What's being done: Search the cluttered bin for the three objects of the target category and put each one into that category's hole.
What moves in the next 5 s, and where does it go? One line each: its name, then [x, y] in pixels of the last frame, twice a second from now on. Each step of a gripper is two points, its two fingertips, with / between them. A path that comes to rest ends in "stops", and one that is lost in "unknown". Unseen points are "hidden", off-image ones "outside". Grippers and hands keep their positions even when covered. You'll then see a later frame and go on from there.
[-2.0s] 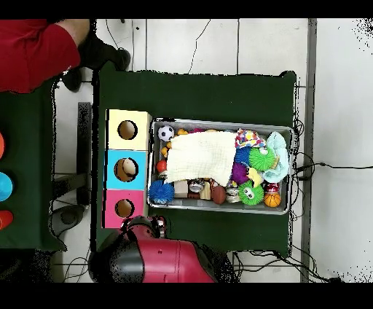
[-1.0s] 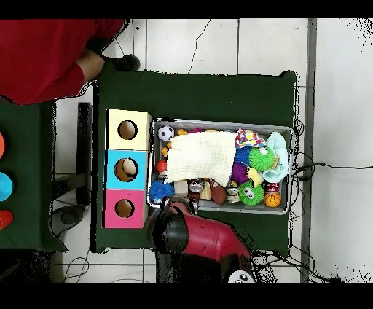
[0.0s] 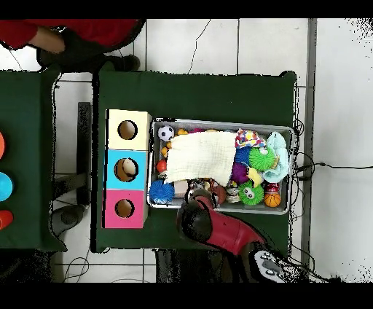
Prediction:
gripper: [200, 185]/[211, 187] [209, 179]/[219, 182] [215, 175]/[225, 178] [214, 175]/[224, 179] [206, 177]/[216, 180] [195, 178]/[206, 181] [195, 174]/[206, 177] [199, 172]/[210, 175] [198, 165]/[209, 168] [200, 161]/[210, 164] [207, 165]/[217, 168]

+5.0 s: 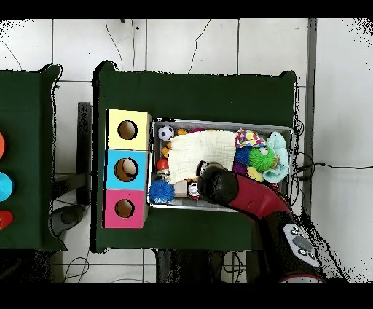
gripper: [206, 165]/[217, 168] [213, 167]/[225, 169] [216, 167]/[228, 169] [219, 173]/[230, 173] [224, 176]/[235, 175] [231, 177]/[242, 176] [238, 175]/[249, 174] [240, 173]/[250, 171] [244, 172]/[254, 170] [245, 173]/[256, 170] [247, 169]/[258, 167]

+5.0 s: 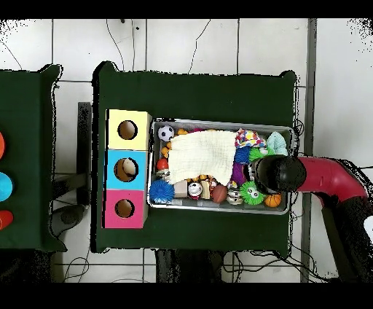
green spiky ball: [262, 159] [262, 159] [262, 159] [261, 159] [261, 159] [261, 159] [259, 159] [247, 166] [228, 166] [198, 170] [198, 171]
gripper: [247, 169]/[258, 166] [253, 170]/[264, 167] [252, 170]/[262, 166] [246, 169]/[256, 165] [246, 168]/[255, 164] [249, 167]/[251, 166] [253, 168]/[255, 167] [248, 171]/[250, 170] [220, 175]/[222, 174] [196, 174]/[198, 173] [194, 177]/[196, 177]

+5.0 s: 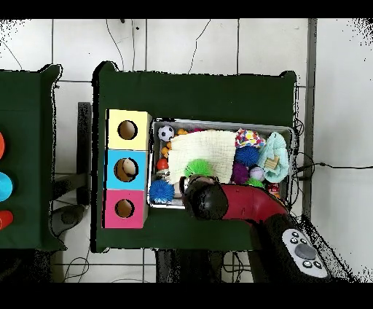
green spiky ball: [198, 171] [191, 185] [192, 182] [193, 181] [197, 180] [200, 177] [203, 175] [202, 176] hidden hidden [198, 181]
yellow plush duck: hidden hidden hidden hidden [191, 181] [191, 176] [188, 173] [178, 174] stops
gripper: [194, 179]/[196, 179] [182, 191]/[185, 191] [183, 184]/[185, 184] [183, 181]/[185, 181] [189, 176]/[191, 177] [191, 172]/[193, 173] [189, 165]/[200, 166] [193, 161]/[204, 162] [192, 157]/[204, 159] [189, 155]/[200, 158] [188, 170]/[198, 176]

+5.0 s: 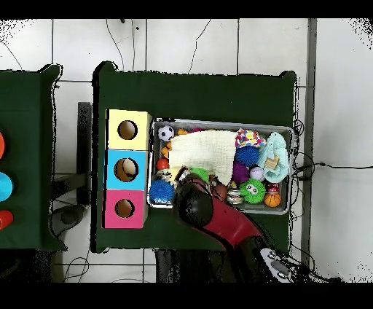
gripper: [188, 168]/[198, 174] [181, 192]/[188, 200] [179, 200]/[185, 209] [176, 201]/[182, 210] [170, 202]/[176, 210] [173, 197]/[179, 205] [177, 191]/[183, 200] [180, 180]/[186, 189] [179, 178]/[186, 187] [178, 180]/[184, 189] [181, 174]/[188, 183]

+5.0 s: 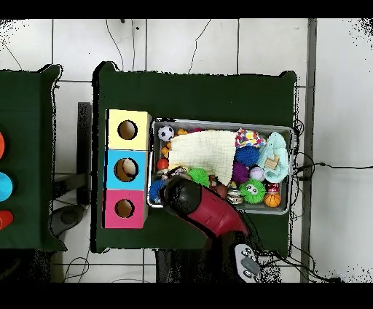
gripper: [181, 174]/[188, 183] [180, 165]/[186, 174] [176, 164]/[182, 174] [175, 163]/[181, 172] [180, 163]/[183, 168] [181, 167]/[181, 167] [181, 168]/[181, 168] [178, 163]/[184, 172] [177, 164]/[184, 173] [174, 172]/[180, 180] [175, 174]/[181, 183]

